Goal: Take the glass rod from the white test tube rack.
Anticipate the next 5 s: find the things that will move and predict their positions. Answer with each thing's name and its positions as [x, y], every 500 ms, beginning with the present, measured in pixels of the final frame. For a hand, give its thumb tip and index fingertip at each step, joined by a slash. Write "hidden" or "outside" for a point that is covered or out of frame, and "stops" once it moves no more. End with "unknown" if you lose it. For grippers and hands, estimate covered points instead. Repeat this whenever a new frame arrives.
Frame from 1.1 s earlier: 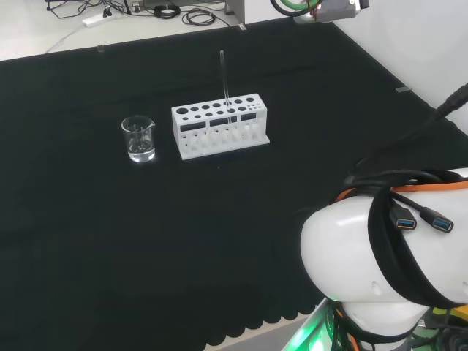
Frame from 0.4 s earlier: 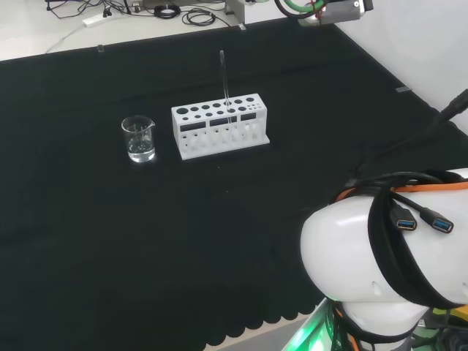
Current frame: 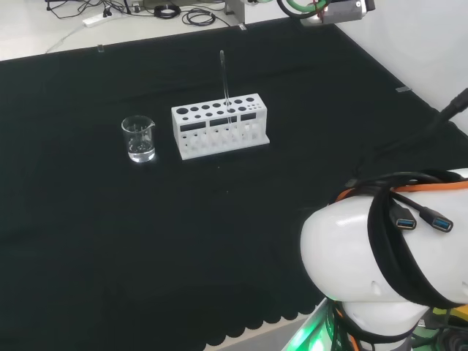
robot hand: outside outside outside outside outside outside [203, 29]/[212, 3] [200, 38]/[205, 8] [202, 44]/[205, 15] [207, 53]/[211, 27] [212, 57]/[217, 37]

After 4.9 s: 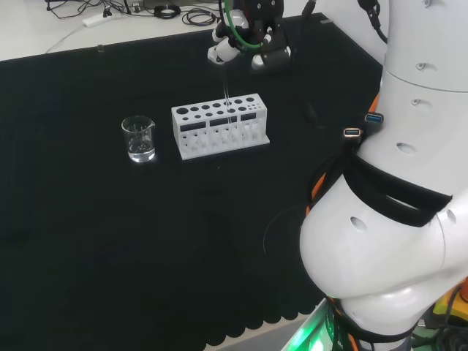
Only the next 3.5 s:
glass rod: [227, 94] [227, 94] [227, 94] [227, 93] [229, 91] [230, 88] [230, 67] [230, 50]
robot hand: [212, 56]/[216, 36] [213, 59]/[217, 41] [215, 62]/[218, 45] [217, 61]/[220, 47] [219, 56]/[222, 44] [221, 50]/[224, 42] [220, 33]/[224, 25] [219, 19]/[224, 12]

